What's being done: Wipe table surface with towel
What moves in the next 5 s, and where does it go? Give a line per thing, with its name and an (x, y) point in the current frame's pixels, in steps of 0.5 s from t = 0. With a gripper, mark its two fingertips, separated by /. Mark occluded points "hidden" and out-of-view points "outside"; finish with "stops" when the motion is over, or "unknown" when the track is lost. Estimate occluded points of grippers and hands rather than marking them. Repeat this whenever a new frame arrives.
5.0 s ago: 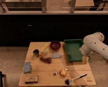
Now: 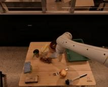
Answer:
robot's right gripper: (58, 60)/(56, 49) (58, 59)/(56, 49) (57, 59)/(54, 49) (56, 59)/(54, 49) (56, 59)/(54, 49) (56, 59)/(55, 51) (56, 57)/(55, 52) (56, 56)/(56, 54) (56, 59)/(54, 52) (56, 60)/(53, 51) (56, 60)/(53, 52)

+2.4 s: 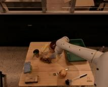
gray towel: (56, 56) (56, 56) (56, 56) (56, 56) (56, 56) (56, 56) (56, 56) (56, 56) (56, 57) (56, 58) (56, 59)
robot's right gripper: (56, 59)/(55, 50) (56, 57)/(55, 51) (56, 56)/(56, 54) (56, 59)/(55, 52) (56, 60)/(54, 51) (56, 60)/(53, 51) (56, 60)/(53, 52) (56, 60)/(53, 52) (55, 58)/(54, 55) (55, 56)/(55, 55) (55, 55)/(55, 55)

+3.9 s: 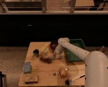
gray towel: (56, 57) (56, 58) (56, 59) (56, 60) (56, 61) (56, 62) (56, 63) (56, 62) (56, 63) (57, 61) (55, 60)
robot's right gripper: (55, 58)/(54, 55) (55, 56)/(54, 56) (55, 55)/(55, 55) (55, 57)/(55, 57) (54, 59)/(54, 59) (54, 61)/(54, 60) (54, 62)/(54, 62) (54, 61)/(54, 61) (55, 62)/(55, 61) (56, 60)/(56, 59) (54, 59)/(54, 58)

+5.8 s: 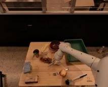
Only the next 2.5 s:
gray towel: (55, 63) (57, 61) (55, 60) (53, 60) (54, 63) (58, 63)
robot's right gripper: (53, 63)/(53, 62) (56, 61)/(56, 60) (55, 58)/(55, 57) (51, 59)/(51, 59) (52, 63)/(51, 62) (57, 62)/(56, 61)

